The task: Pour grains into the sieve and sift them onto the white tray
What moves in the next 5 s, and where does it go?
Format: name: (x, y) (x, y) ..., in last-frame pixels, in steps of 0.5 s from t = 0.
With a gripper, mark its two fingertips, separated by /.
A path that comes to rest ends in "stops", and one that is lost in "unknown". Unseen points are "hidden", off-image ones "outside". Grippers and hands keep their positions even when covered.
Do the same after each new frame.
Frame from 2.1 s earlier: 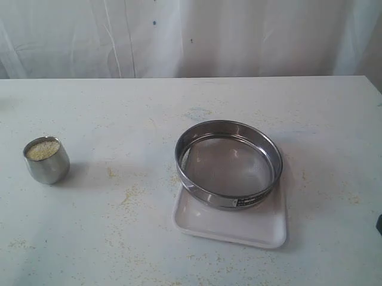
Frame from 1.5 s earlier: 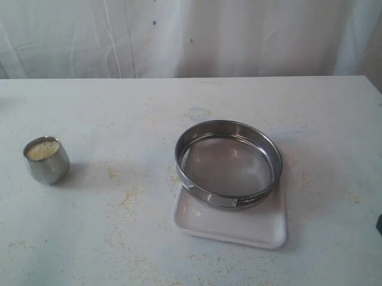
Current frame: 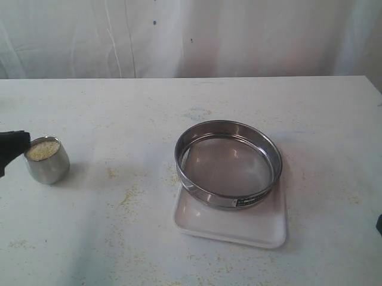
robot's left gripper: outside/(25, 131) (37, 108)/(79, 133) (25, 106)/(71, 127) (7, 176)/(51, 180) outside/(45, 191) (6, 180)/(61, 181) (8, 177)/(61, 169) (21, 171)/(70, 164) (29, 165)/(77, 159) (27, 167)/(75, 161) (29, 159)/(76, 152)

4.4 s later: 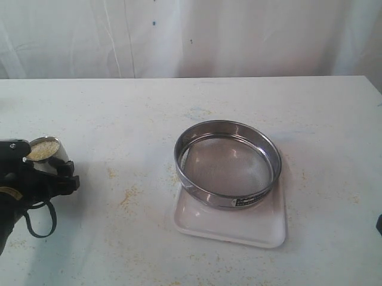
small steel cup: (47, 160) (47, 160) (47, 160) (48, 160) (48, 160) (54, 160) (80, 159) (107, 157) (125, 159) (138, 151) (144, 147)
robot's left gripper: (27, 167)/(75, 161) (28, 155)/(75, 148) (30, 165)/(76, 158) (31, 159)/(77, 151) (34, 158)/(74, 151) (43, 157)/(83, 153) (69, 154)/(107, 154) (95, 151)/(132, 154) (115, 151)/(151, 156) (129, 141)/(164, 150) (139, 133)/(174, 145)

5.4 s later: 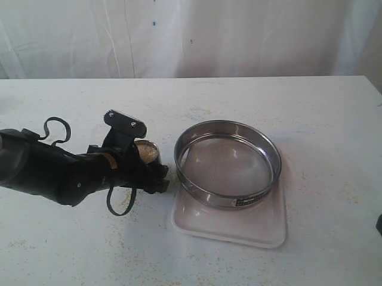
small steel cup: (143, 163) (145, 162) (144, 161) (141, 158) (139, 157) (139, 157) (139, 158) (139, 156) (139, 155) (138, 154) (136, 154)
robot's left gripper: (136, 158)/(170, 170) (138, 158)/(171, 169) (137, 155)/(171, 167) (133, 155)/(169, 165) (131, 155)/(171, 165) (130, 155)/(170, 167) (130, 156)/(170, 169) (132, 151)/(172, 164) (124, 142)/(166, 151) (124, 137)/(166, 146) (123, 138)/(165, 144)

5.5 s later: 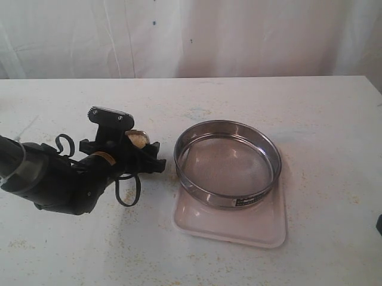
small steel cup: (134, 153) (134, 154) (134, 156) (135, 153) (140, 138) (181, 120) (189, 127) (197, 135) (204, 140) (204, 135) (202, 123)
robot's left gripper: (127, 139)/(161, 144) (128, 141)/(163, 147) (128, 142)/(163, 148) (128, 139)/(164, 145) (133, 123)/(169, 131) (176, 103)/(210, 120) (213, 115)/(240, 143) (226, 125)/(240, 162) (217, 119)/(217, 158) (217, 120)/(209, 158) (220, 106)/(201, 141)

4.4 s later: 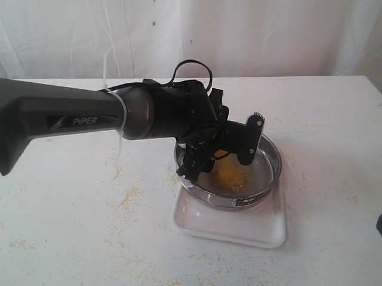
small steel cup: (204, 138) (202, 126) (204, 108) hidden hidden hidden hidden hidden (46, 172) (47, 175) (47, 177)
robot's left gripper: (217, 121)/(211, 159) (219, 109)/(201, 144) (232, 100)/(204, 129) (240, 81)/(205, 106) (230, 93)/(195, 116) (156, 14)/(184, 63) (44, 122)/(87, 136) (29, 142)/(70, 143) (36, 157)/(75, 160) (38, 156)/(78, 159) (35, 154)/(82, 158)

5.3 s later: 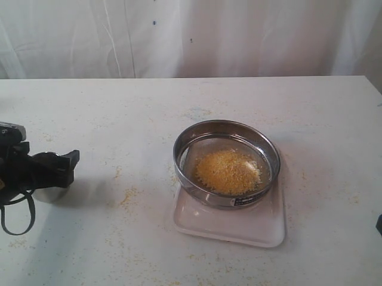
robot's left gripper: (31, 147)/(81, 151) (15, 125)/(51, 127) (37, 123)/(39, 124) (19, 100)/(21, 101) outside outside outside outside outside stops
robot's right gripper: (381, 221)/(381, 221) (381, 221)/(381, 221) (381, 221)/(381, 221) (381, 221)/(381, 221) (381, 221)/(381, 221) (381, 221)/(381, 221) (381, 221)/(381, 221) (381, 221)/(381, 221) (381, 221)/(381, 221) (381, 221)/(381, 221) outside

